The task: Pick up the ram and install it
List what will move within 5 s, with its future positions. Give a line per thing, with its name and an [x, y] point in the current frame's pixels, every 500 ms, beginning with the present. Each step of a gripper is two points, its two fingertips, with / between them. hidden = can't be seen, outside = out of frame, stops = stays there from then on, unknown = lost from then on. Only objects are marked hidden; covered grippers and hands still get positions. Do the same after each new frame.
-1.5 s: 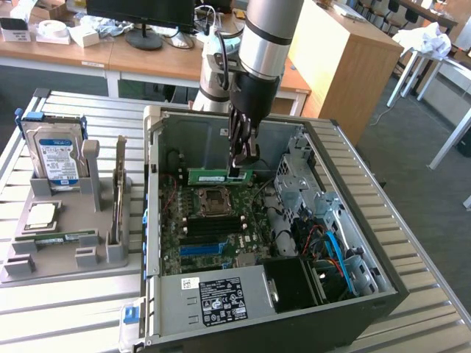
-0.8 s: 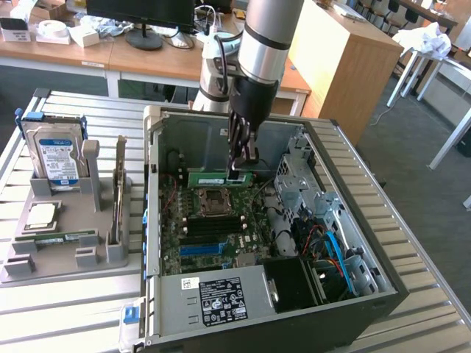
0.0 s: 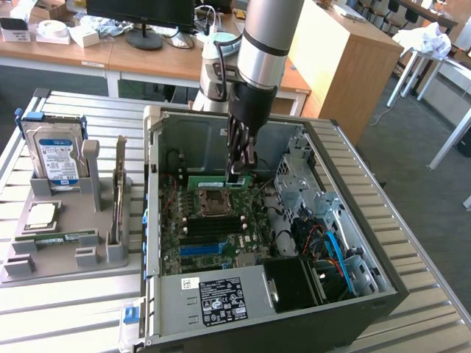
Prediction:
green RAM stick: [219, 183] [219, 185] [219, 187] [218, 189] [218, 191] [217, 193] [217, 195] stops
black robot gripper: [232, 183]/[233, 179] [231, 185]/[232, 181] [231, 187]/[232, 183] [231, 189]/[231, 185] [230, 191]/[231, 188] [230, 193]/[231, 190] [229, 195]/[230, 192] stops

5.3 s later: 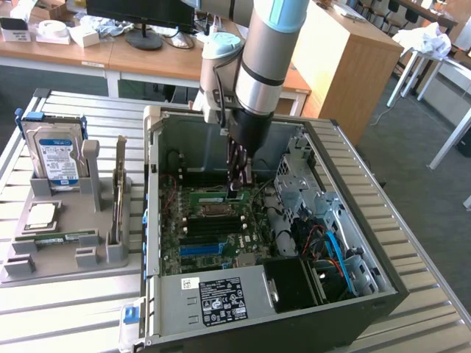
green RAM stick: [219, 199] [221, 199] [222, 199] [221, 200] [221, 202] [220, 203] [220, 205] [220, 206] stops
black robot gripper: [232, 199]/[233, 195] [234, 199]/[234, 195] [234, 199]/[235, 195] [234, 200]/[235, 196] [233, 202]/[234, 198] [233, 203]/[234, 200] [232, 205]/[233, 201] [232, 206]/[233, 203] stops

